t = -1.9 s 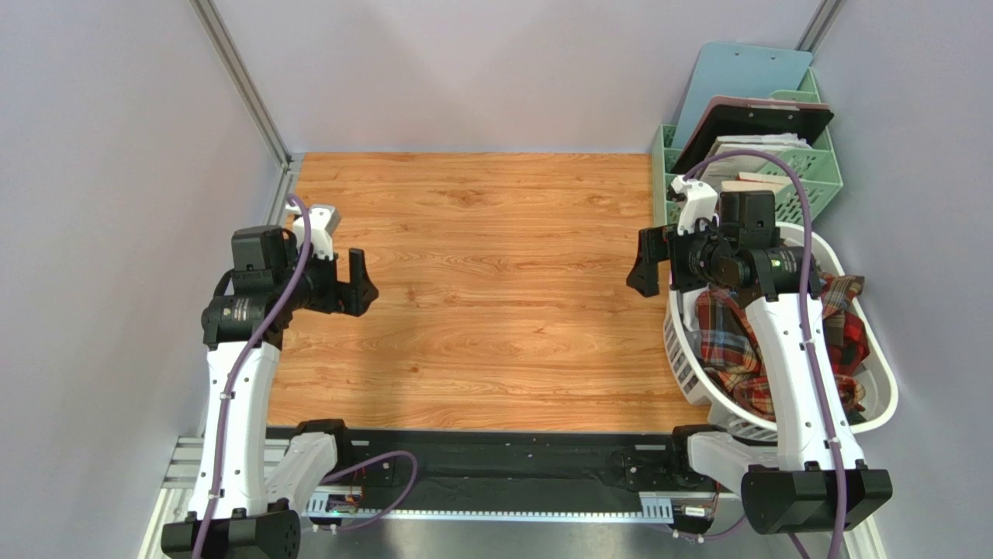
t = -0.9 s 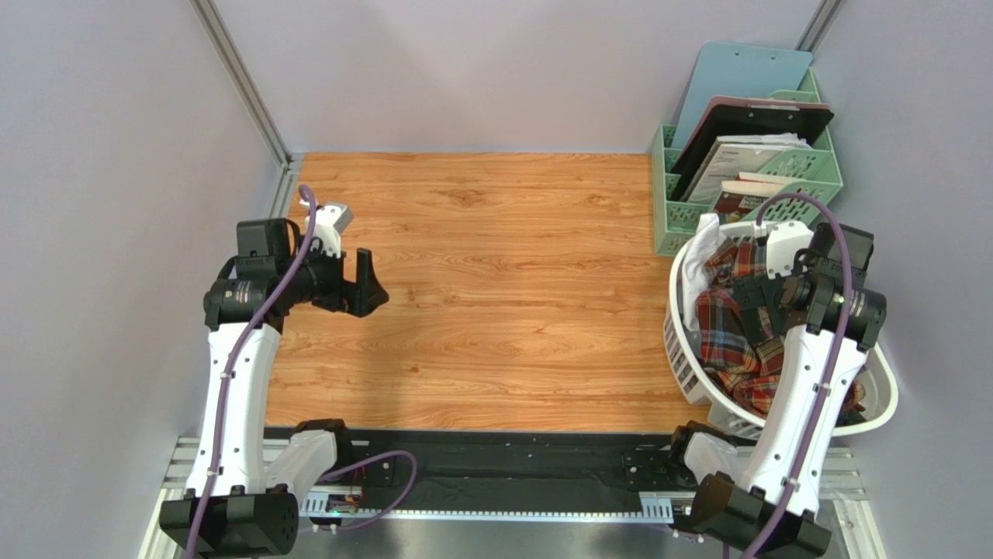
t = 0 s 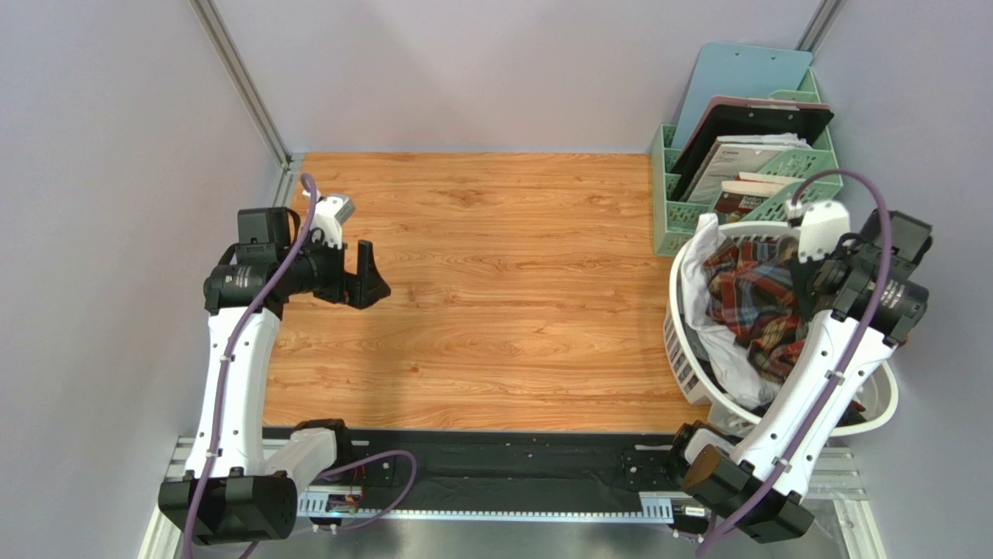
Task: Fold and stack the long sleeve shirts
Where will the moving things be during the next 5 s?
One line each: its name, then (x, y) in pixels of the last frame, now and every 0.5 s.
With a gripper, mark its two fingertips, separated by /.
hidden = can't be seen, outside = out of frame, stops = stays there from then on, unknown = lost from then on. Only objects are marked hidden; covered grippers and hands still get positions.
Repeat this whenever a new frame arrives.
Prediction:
brown plaid long sleeve shirt: (773, 315) (747, 227) (579, 171) (464, 270) (438, 292) (438, 292) (438, 291) (439, 277) (461, 288) (469, 292) (469, 292)
robot's left gripper: (354, 279)/(389, 289) (355, 273)/(390, 283) (340, 258)/(377, 263) (322, 262)/(361, 275) (332, 316)/(358, 336) (334, 334)/(357, 356) (351, 352)/(351, 352) (319, 261)/(319, 261) (346, 315)/(361, 330) (369, 299)/(381, 320) (368, 319)/(369, 321)
robot's right gripper: (811, 307)/(812, 307) (749, 177)/(750, 177) (566, 119)/(567, 119) (555, 255)/(586, 230) (550, 309)/(574, 289) (527, 318)/(550, 301) (542, 309)/(542, 309) (563, 210)/(563, 210) (577, 279)/(577, 279) (602, 324)/(602, 324) (600, 317)/(600, 317)

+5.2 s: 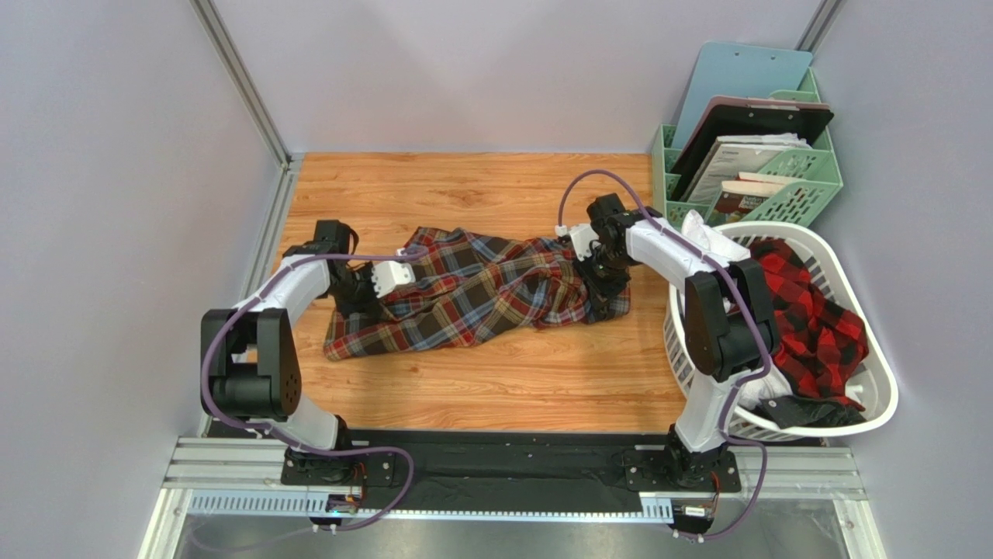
brown plaid long sleeve shirt: (469, 292) (470, 292) (467, 290) (447, 275) (461, 279) (455, 283) (456, 291) (481, 324) (489, 326) (490, 324) (495, 319)
robot's left gripper: (365, 311)/(365, 311) (350, 265)/(359, 294) (371, 307)/(371, 307) (329, 238)/(329, 238) (349, 337)/(349, 337) (349, 298)/(349, 298) (339, 267)/(339, 267) (339, 268)/(339, 268) (344, 307)/(344, 307) stops
robot's right gripper: (596, 309)/(596, 309) (606, 297)/(606, 297) (603, 302)/(603, 302) (607, 273)/(609, 272) (582, 268)/(605, 252) (523, 251)/(549, 237) (556, 267)/(556, 267) (604, 402)/(611, 374) (560, 268)/(580, 255) (514, 254)/(537, 243) (509, 252)/(509, 252)

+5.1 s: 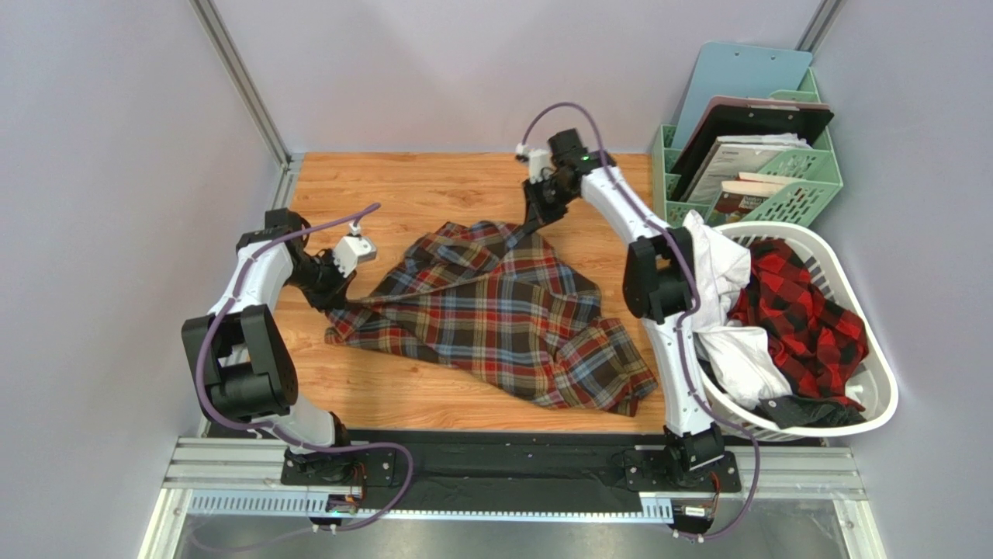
robot's left gripper: (344, 307)/(344, 307) (348, 297)/(348, 297) (349, 299)/(349, 299) (350, 298)/(350, 298) (350, 289)/(350, 289) (353, 290)/(353, 290) (354, 291)/(354, 291) (339, 260)/(339, 260) (338, 259)/(338, 259) (342, 264)/(342, 264) (344, 269)/(344, 269)
robot's right gripper: (529, 230)/(529, 230) (506, 366)/(508, 347) (548, 309)/(564, 289) (558, 361)/(558, 361) (536, 425)/(534, 390) (559, 422)/(556, 393) (548, 404)/(548, 403) (570, 306)/(570, 306) (576, 287)/(576, 287) (561, 378)/(561, 357) (556, 372)/(556, 368)

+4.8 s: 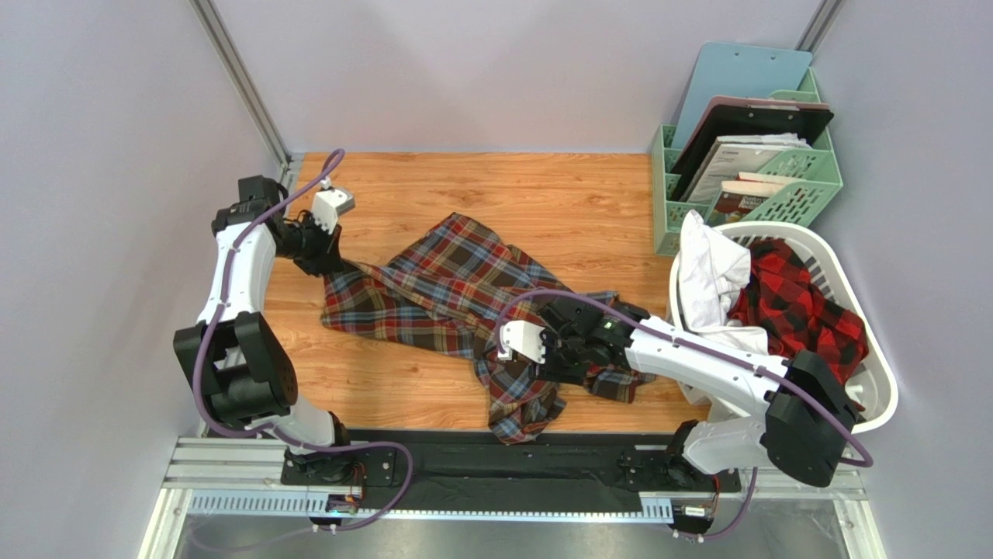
brown plaid long sleeve shirt: (487, 314) (490, 314) (501, 276) (511, 242) (518, 266) (459, 290) (441, 279) (441, 279) (441, 282) (444, 297) (444, 297)
robot's left gripper: (344, 268)/(344, 268) (343, 268)/(343, 268) (317, 185)/(317, 185) (269, 173)/(269, 173) (186, 145)/(186, 145) (275, 125)/(275, 125) (288, 155)/(320, 163) (322, 262)/(345, 272) (327, 292)/(343, 299) (333, 268)/(345, 275) (335, 287)/(352, 297)
robot's right gripper: (558, 378)/(558, 357) (568, 339)/(568, 339) (612, 188)/(612, 188) (748, 118)/(748, 118) (842, 97)/(842, 97) (614, 82)/(614, 82) (562, 151)/(593, 122) (575, 234)/(595, 218) (585, 319)/(598, 309) (591, 364)/(603, 355) (588, 281)/(613, 271)

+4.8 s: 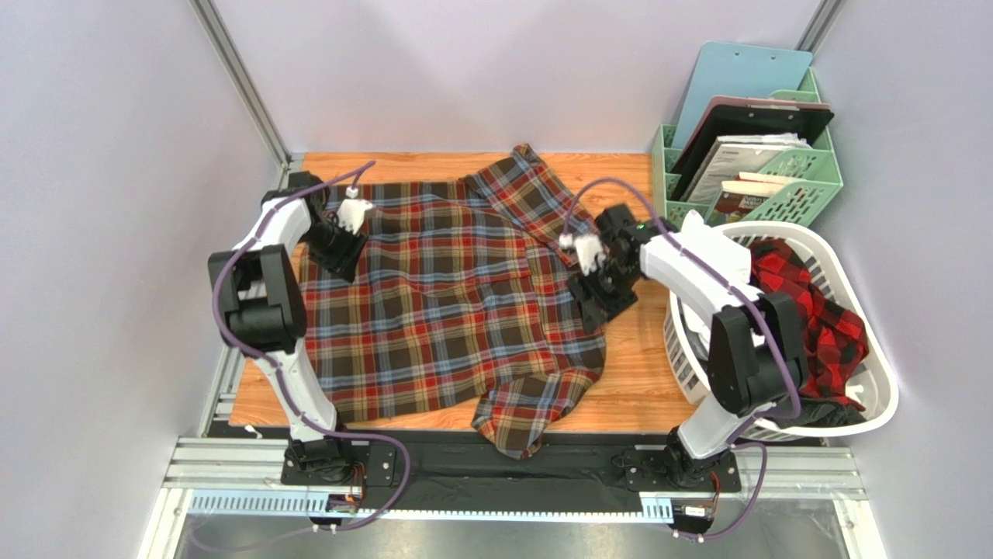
robot's right gripper: (587, 333)/(605, 321) (594, 247)/(623, 244) (585, 276)/(608, 276) (599, 304)/(619, 304) (592, 278)/(606, 277) (591, 297)/(601, 296) (595, 291)/(616, 289) (605, 274)/(628, 273) (616, 269)/(616, 269) (594, 241)/(594, 241) (538, 78)/(578, 68)

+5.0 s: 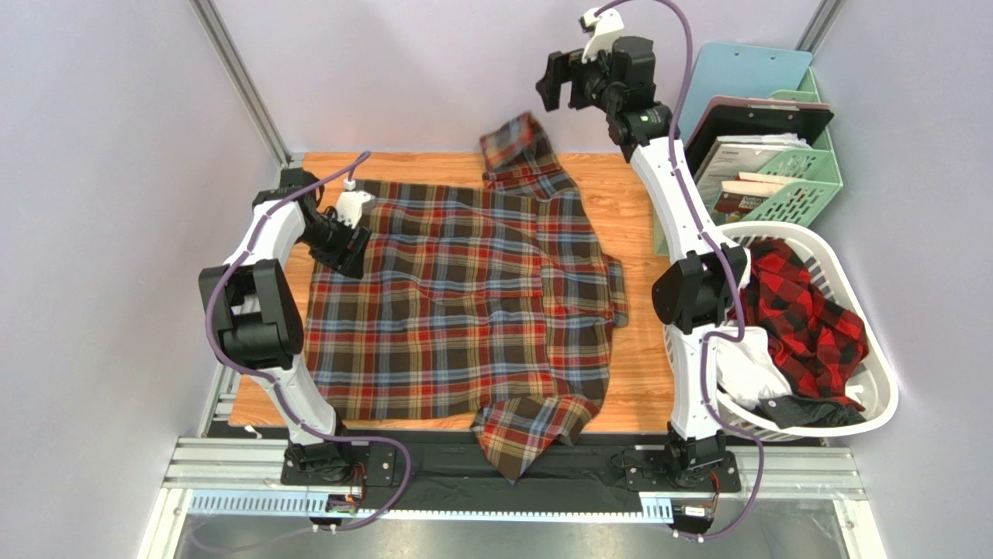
brown plaid long sleeve shirt: (459, 301) (459, 301) (459, 289) (462, 274) (462, 273) (462, 269) (462, 265) (462, 262) (462, 263) (464, 266) (466, 274)
robot's left gripper: (344, 265)/(362, 276) (345, 302)/(360, 314) (337, 286)/(344, 291) (345, 257)/(362, 271) (365, 281)/(384, 297) (367, 285)/(383, 301) (374, 291)/(389, 306) (373, 291)/(391, 309) (371, 291)/(388, 309) (368, 295)/(384, 315) (375, 302)/(389, 324)
robot's right gripper: (539, 88)/(578, 77) (570, 294)/(592, 279) (579, 268)/(598, 256) (587, 280)/(608, 258) (544, 423)/(537, 382) (525, 333)/(525, 333) (554, 268)/(565, 255) (547, 358)/(559, 344) (551, 361)/(551, 361) (562, 349)/(562, 349) (559, 418)/(543, 388)

